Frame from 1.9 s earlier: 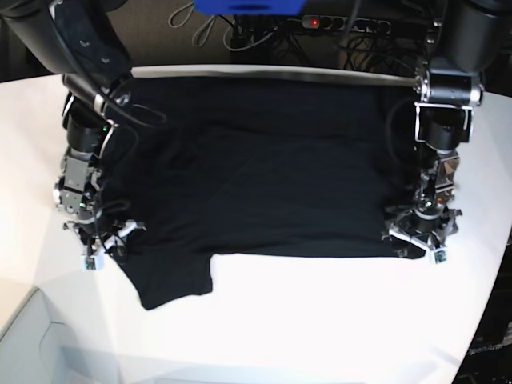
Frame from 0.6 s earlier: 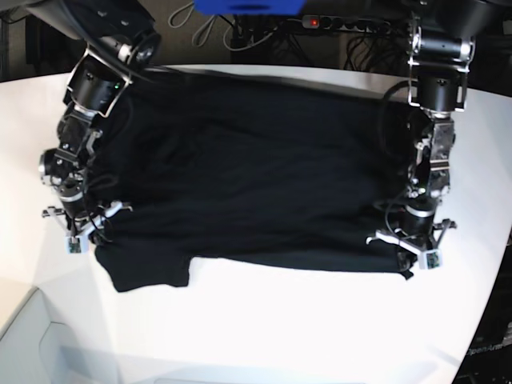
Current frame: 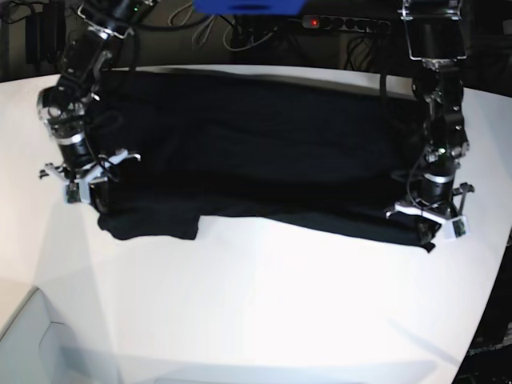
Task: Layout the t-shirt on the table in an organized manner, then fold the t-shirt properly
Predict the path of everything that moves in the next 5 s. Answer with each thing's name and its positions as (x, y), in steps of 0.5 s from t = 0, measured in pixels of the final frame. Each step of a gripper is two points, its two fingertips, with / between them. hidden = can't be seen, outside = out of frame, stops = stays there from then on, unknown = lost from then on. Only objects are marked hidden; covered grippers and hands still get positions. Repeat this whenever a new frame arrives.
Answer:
black t-shirt: (258, 154) (262, 139) (260, 127) (260, 121) (260, 121) (261, 122) (263, 121) (263, 121) (263, 118) (264, 116) (265, 115)
robot's left gripper: (423, 242)/(420, 242) (434, 202)/(431, 203) (444, 165)/(442, 166) (436, 138)/(434, 138) (436, 144)/(434, 145) (423, 148)/(421, 148) (422, 147)/(412, 149) (423, 147)/(411, 149) (428, 146)/(416, 149) (438, 141)/(427, 145) (453, 142)/(425, 150)
robot's right gripper: (105, 212)/(102, 213) (111, 166)/(108, 166) (114, 146)/(111, 147) (124, 130)/(121, 130) (131, 126)/(118, 127) (109, 140)/(82, 144) (137, 186)/(112, 191) (129, 184)/(128, 184) (118, 164)/(117, 165) (102, 123)/(101, 124) (114, 119)/(113, 119)

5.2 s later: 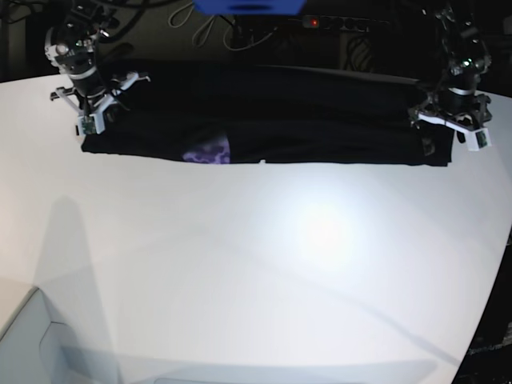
black t-shirt: (266, 114) (268, 115) (274, 118) (270, 121) (264, 123) (258, 125) stops
robot's left gripper: (457, 144)/(425, 154) (455, 133)/(424, 143) (446, 144)/(441, 146) (445, 169)/(440, 171) (353, 173)/(348, 173) (298, 163)/(292, 161) (305, 174)/(282, 169) (335, 159)/(315, 154) (273, 134)/(254, 121) (367, 166)/(346, 158) (382, 158)/(363, 155)
robot's right gripper: (115, 119)/(114, 119) (118, 119)/(117, 119) (123, 130)/(122, 131) (154, 136)/(153, 136) (164, 139)/(163, 139) (164, 139)/(163, 139) (164, 139)/(163, 139) (164, 139)/(163, 140) (163, 140)/(162, 140) (160, 141)/(127, 150) (142, 130)/(111, 133)

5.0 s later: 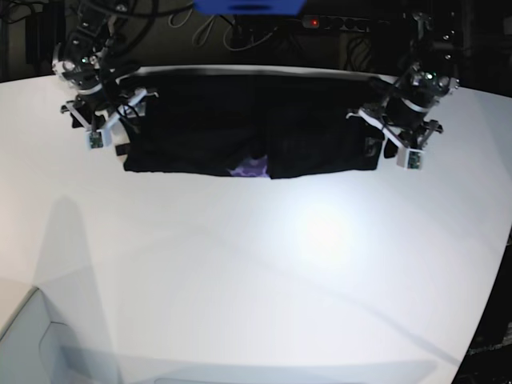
black t-shirt: (255, 126) (258, 128) (266, 132) (277, 135) (294, 135) (310, 135) (315, 136) (326, 137) (333, 137) stops
robot's left gripper: (382, 158)/(363, 155) (381, 159)/(363, 157) (383, 160)/(364, 157) (383, 160)/(365, 157) (383, 160)/(365, 158) (407, 186)/(386, 183) (411, 136)/(399, 136) (386, 145)/(386, 145) (395, 145)/(395, 145) (405, 148)/(404, 148) (440, 143)/(439, 143)
robot's right gripper: (142, 130)/(111, 133) (150, 132)/(125, 136) (150, 136)/(148, 136) (187, 152)/(185, 153) (292, 144)/(290, 146) (327, 142)/(325, 144) (328, 156)/(326, 158) (372, 138)/(371, 140) (383, 142)/(381, 144) (388, 137)/(387, 139) (413, 138)/(398, 167)

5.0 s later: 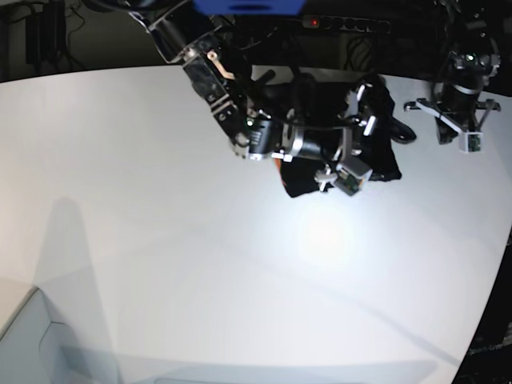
robot's left gripper: (440, 143)/(439, 143) (455, 154)/(455, 154) (454, 166)/(453, 166) (407, 172)/(407, 172) (396, 161)/(373, 160) (392, 156)/(372, 159) (392, 158)/(373, 161) (395, 188)/(372, 188) (413, 140)/(372, 143) (400, 129)/(363, 139) (394, 122)/(360, 134)
robot's right gripper: (413, 138)/(398, 167) (363, 170)/(343, 194) (372, 144)/(354, 164) (368, 149)/(351, 166) (364, 158)/(345, 183) (334, 164)/(314, 182) (324, 166)/(305, 179) (309, 190)/(288, 205) (289, 175)/(268, 190) stops

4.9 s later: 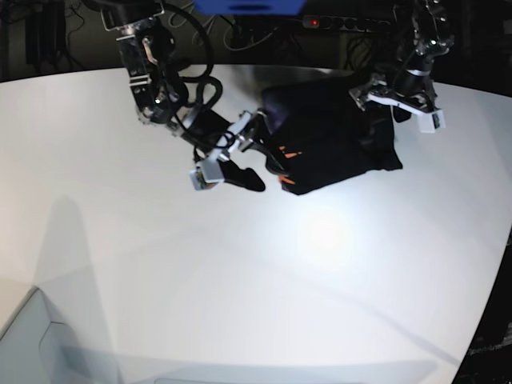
black t-shirt: (330, 133) (334, 141) (294, 151) (254, 162) (253, 168) (252, 175) (251, 181) stops
robot's left gripper: (395, 122)/(360, 134) (376, 144)/(371, 146) (339, 201)/(333, 200) (245, 204)/(243, 198) (245, 222)/(241, 206) (252, 254)/(244, 233) (321, 281)/(308, 263) (370, 144)/(370, 144) (353, 51)/(353, 51) (354, 14)/(353, 14) (341, 16)/(341, 16)
robot's right gripper: (286, 172)/(264, 188) (278, 172)/(257, 187) (187, 178)/(164, 185) (142, 158)/(119, 160) (144, 150)/(122, 151) (146, 154)/(123, 155) (151, 139)/(128, 141) (138, 86)/(137, 86) (140, 29)/(138, 29) (157, 2)/(156, 2) (175, 11)/(174, 11)

